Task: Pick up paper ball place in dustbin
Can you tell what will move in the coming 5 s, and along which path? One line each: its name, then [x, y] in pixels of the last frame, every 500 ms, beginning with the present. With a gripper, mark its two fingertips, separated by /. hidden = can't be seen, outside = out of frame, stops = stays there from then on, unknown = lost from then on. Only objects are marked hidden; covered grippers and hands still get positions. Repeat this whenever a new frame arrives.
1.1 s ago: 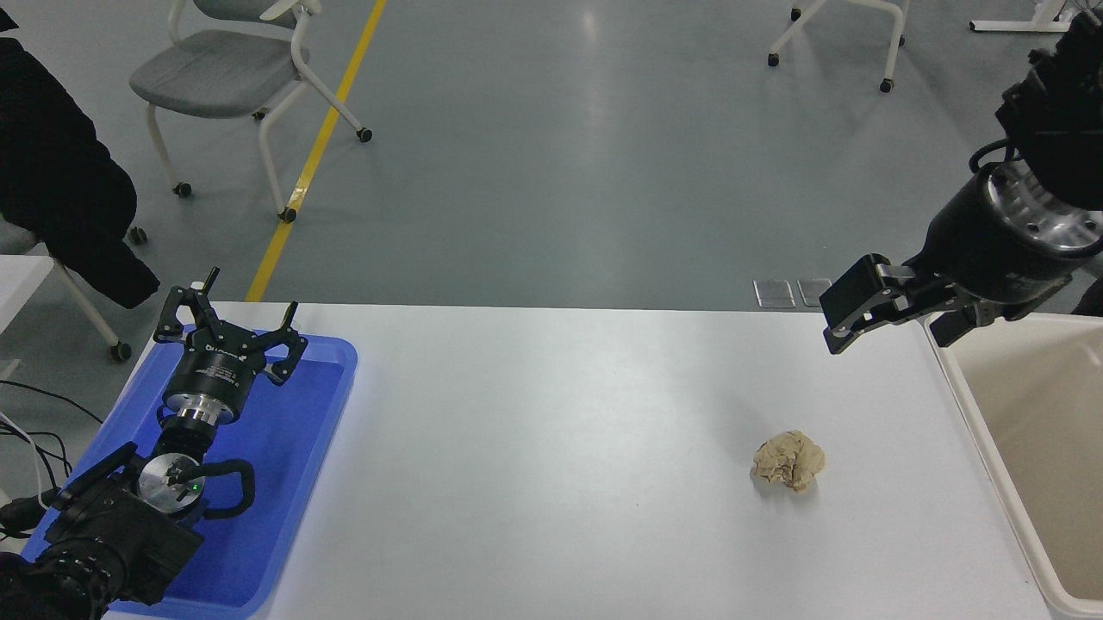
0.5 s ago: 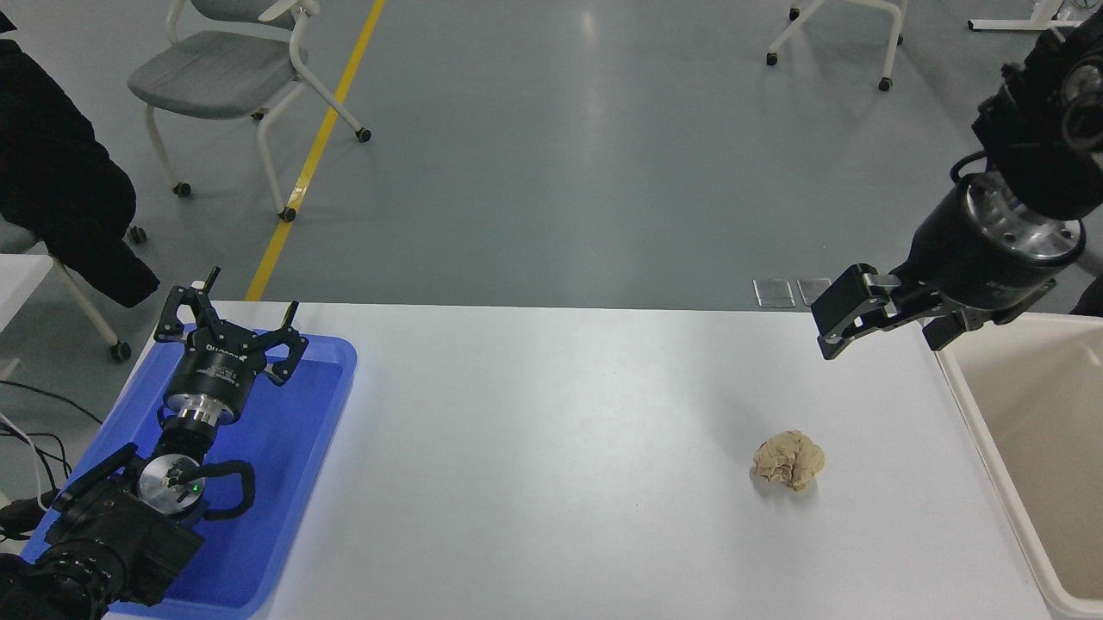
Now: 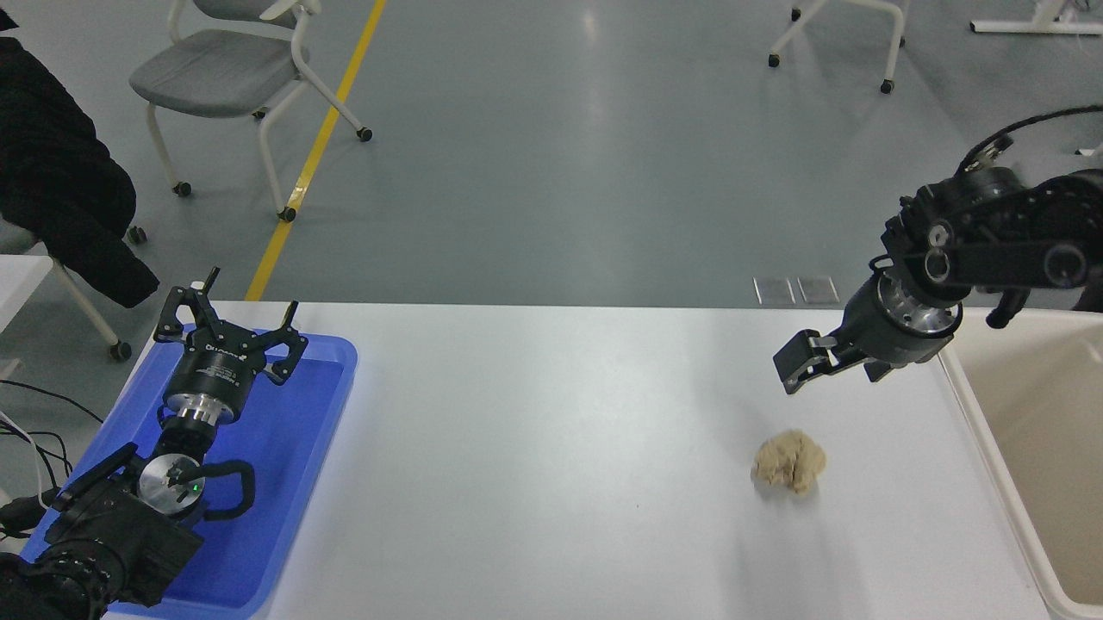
crumpled brown paper ball: [789, 462] [789, 462] [787, 462] [798, 436] [832, 368] [885, 328] [1028, 314] hidden [1075, 422] [1064, 427] hidden
robot's right gripper: [794, 374]/[872, 364] [761, 433]/[828, 427] [751, 453]/[805, 448] [777, 456]/[777, 456] [819, 368]/[819, 368] [867, 310]/[867, 310] [1036, 282]/[1036, 282] outside [1093, 409]/[1093, 409] [1027, 412]/outside [1026, 397]/[1097, 438]

